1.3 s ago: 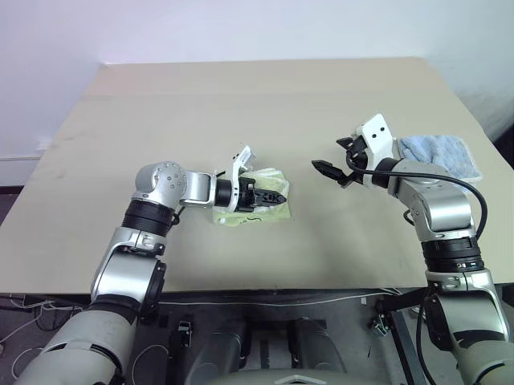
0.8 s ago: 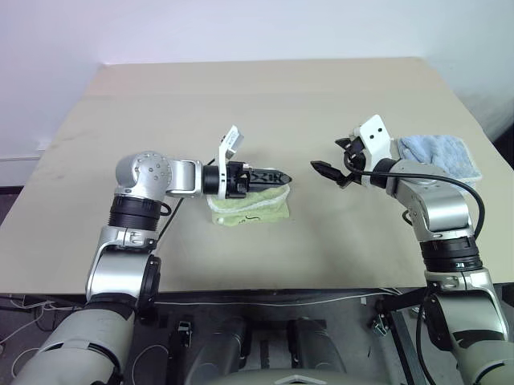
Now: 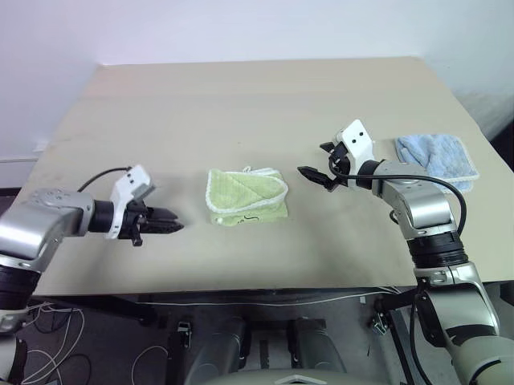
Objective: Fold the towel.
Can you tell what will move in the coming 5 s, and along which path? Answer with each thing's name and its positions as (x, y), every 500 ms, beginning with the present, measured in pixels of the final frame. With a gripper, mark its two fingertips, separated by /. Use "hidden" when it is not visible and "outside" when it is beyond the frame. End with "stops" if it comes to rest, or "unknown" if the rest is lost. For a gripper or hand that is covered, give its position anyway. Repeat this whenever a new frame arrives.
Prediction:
left gripper: (184, 226)/(178, 217) (203, 212)/(196, 201) (213, 205)/(207, 193) (217, 205)/(213, 192) (219, 207)/(218, 193) (237, 193)/(234, 181) (258, 183)/(254, 171) (257, 179)/(253, 169) (245, 178)/(242, 173) (238, 194)/(236, 192) (230, 200)/(225, 196)
right gripper: (297, 168)/(320, 146) (299, 169)/(321, 146) (300, 169)/(322, 147) (301, 169)/(323, 146) (302, 169)/(324, 146) (302, 171)/(324, 147) (301, 173)/(323, 150) (294, 168)/(312, 150) (269, 159)/(276, 151) (253, 173)/(255, 170) (245, 184)/(251, 178)

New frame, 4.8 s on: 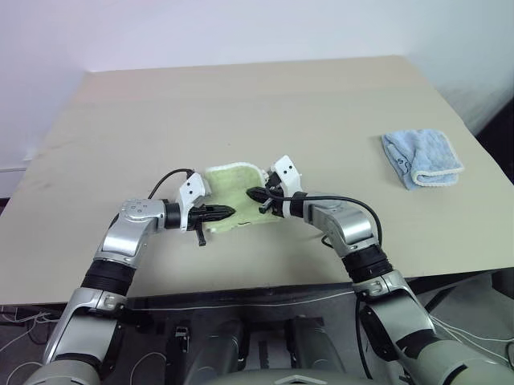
green towel: (240, 197) (240, 196) (245, 196) (252, 196) (258, 197) (270, 197) (272, 197) (191, 132) (136, 140) (100, 161) (77, 175)
left gripper: (236, 211)/(234, 209) (221, 184)/(213, 175) (221, 177)/(208, 175) (234, 183)/(225, 192) (248, 189)/(241, 209) (259, 200)/(254, 205) (262, 200)/(258, 203) (184, 130)/(180, 135) (135, 138)/(133, 144) (103, 159)/(103, 165) (82, 170)/(85, 185)
right gripper: (246, 192)/(248, 189) (243, 173)/(255, 162) (262, 175)/(277, 158) (278, 181)/(293, 159) (295, 187)/(308, 160) (305, 185)/(320, 160) (307, 188)/(324, 164) (306, 185)/(323, 161) (303, 182)/(319, 157) stops

